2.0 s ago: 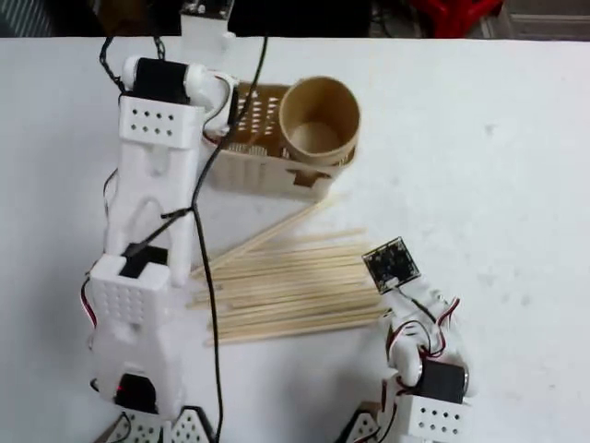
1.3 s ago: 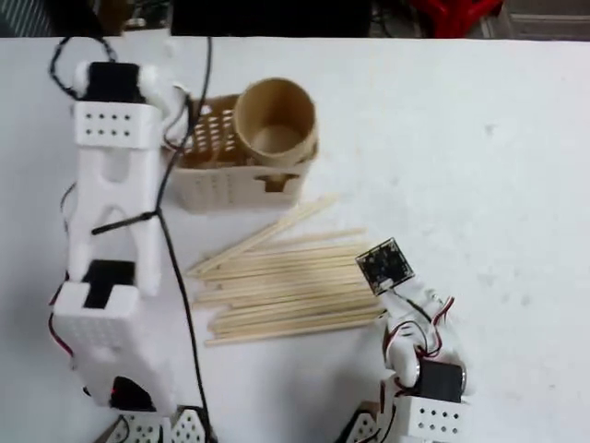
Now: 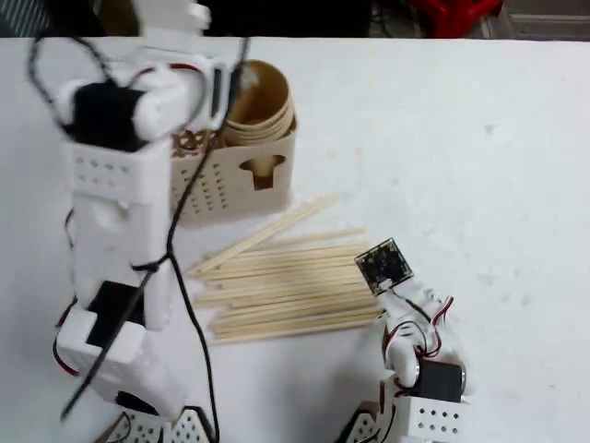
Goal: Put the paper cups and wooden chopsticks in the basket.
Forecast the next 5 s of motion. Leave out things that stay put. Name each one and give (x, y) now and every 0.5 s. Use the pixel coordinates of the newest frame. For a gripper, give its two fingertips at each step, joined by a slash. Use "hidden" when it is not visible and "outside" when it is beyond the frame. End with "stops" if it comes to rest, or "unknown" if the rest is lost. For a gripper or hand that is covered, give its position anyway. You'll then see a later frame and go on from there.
wooden chopstick: (286, 256) (286, 256) (286, 256) (286, 256) (288, 257) (291, 258) (294, 260) (291, 258) (285, 252) (216, 102) (165, 48)
wooden chopstick: (285, 273) (285, 273) (285, 273) (285, 273) (285, 273) (285, 273) (285, 273) (283, 278) (280, 285) stops
left gripper: (175, 97)/(221, 97) (214, 118)/(253, 124) (209, 81)/(255, 73) (64, 137)/(106, 122) (56, 196)/(88, 186) (91, 251)/(114, 249) (112, 284)/(129, 286) stops
right gripper: (383, 314)/(395, 307) (383, 314)/(395, 307) (383, 314)/(395, 307) (382, 311)/(395, 304) (353, 300)/(363, 286) (317, 287)/(323, 266) (292, 274)/(296, 256) (287, 264)/(291, 254) (283, 257)/(289, 247) (209, 109)/(221, 102) (146, 33)/(163, 37)

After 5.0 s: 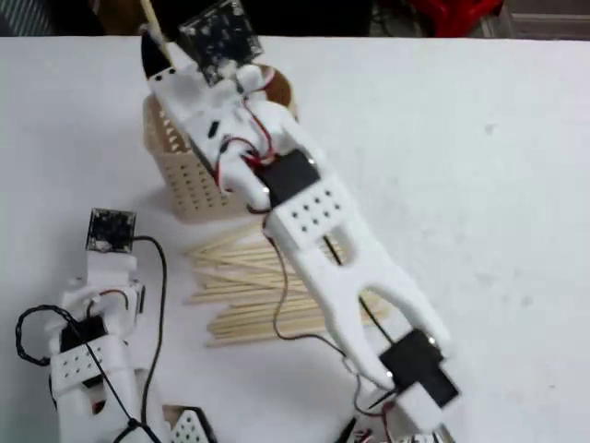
wooden chopstick: (165, 48) (170, 70) (191, 113) stops
wooden chopstick: (275, 269) (275, 269) (275, 269) (275, 269) (275, 269) (275, 269) (275, 269) (275, 269) (277, 269) (276, 263) (256, 166)
wooden chopstick: (280, 285) (280, 285) (280, 285) (280, 285) (280, 285) (280, 285) (280, 285) (280, 285) (280, 283) (280, 292) (270, 325)
right gripper: (146, 33)/(163, 37) (154, 55)/(175, 49) (211, 117)/(238, 103) (280, 193)/(300, 177) (282, 239)/(294, 219) (282, 275)/(288, 252) (279, 276)/(286, 254) (276, 277)/(284, 256) (278, 274)/(282, 263) (277, 268)/(281, 258) (253, 172)/(262, 164)

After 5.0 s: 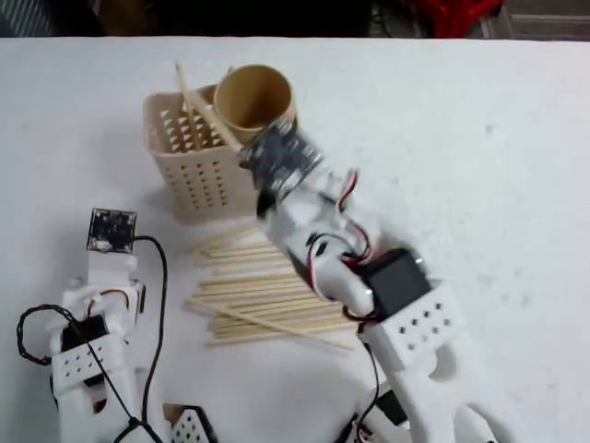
wooden chopstick: (256, 166) (185, 49) (157, 78) (162, 110) (172, 115) (178, 114) stops
wooden chopstick: (270, 325) (258, 369) (256, 372) (256, 372) (256, 372) (256, 372) (256, 372) (257, 370) (260, 364) (293, 305) (301, 273)
right gripper: (253, 172)/(262, 164) (173, 42)/(188, 42) (151, 78)/(163, 72) (177, 109)/(199, 98) (232, 225)/(248, 207) (259, 333)/(266, 310) (262, 374)/(266, 350) (263, 380)/(267, 361) (262, 369)/(266, 359) (290, 309)/(296, 300) (299, 278)/(304, 269)

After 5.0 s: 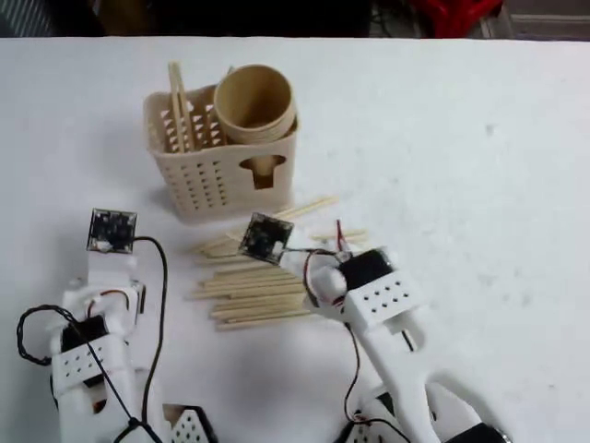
wooden chopstick: (301, 273) (273, 192) (195, 54) (178, 61) (183, 83) (187, 105) (192, 126) hidden hidden hidden hidden
right gripper: (299, 278)/(304, 269) (276, 207)/(285, 199) (185, 47)/(198, 40) (168, 55)/(181, 50) (207, 93)/(221, 85) (245, 131)/(262, 119) (284, 169)/(302, 154) (227, 141)/(249, 126) (170, 113)/(195, 98) (162, 109)/(186, 92) (169, 113)/(189, 97)

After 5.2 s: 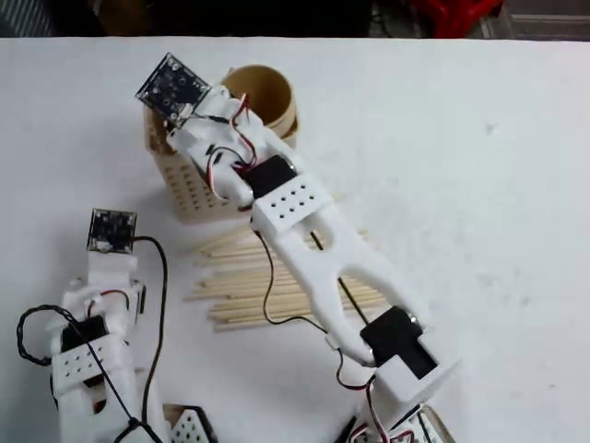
wooden chopstick: hidden hidden hidden hidden hidden (176, 21) (112, 23) hidden hidden (162, 120) (162, 120)
right gripper: (172, 115)/(190, 100) (173, 103)/(192, 89) (166, 103)/(196, 68) (173, 73)/(197, 48) (179, 43)/(198, 27) (163, 23)/(176, 16) (108, 28)/(119, 22) (95, 39)/(108, 34) (134, 99)/(158, 82) (236, 171)/(253, 150) (313, 258)/(323, 237)

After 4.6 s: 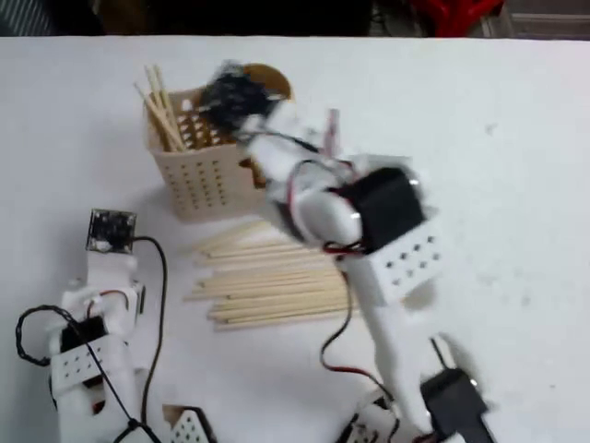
wooden chopstick: (308, 290) (308, 290) (308, 290) (308, 290) (308, 290) (297, 291) (292, 280) (284, 247) (234, 105) (136, 25) (149, 68)
right gripper: (258, 185)/(273, 164) (326, 277)/(336, 256) (311, 288)/(319, 265) (297, 299)/(302, 274) (287, 303)/(290, 280) (287, 295)/(289, 285) (288, 286)/(292, 275) (280, 252)/(287, 243) (224, 103)/(237, 97) (123, 20)/(138, 16) (131, 51)/(158, 41)

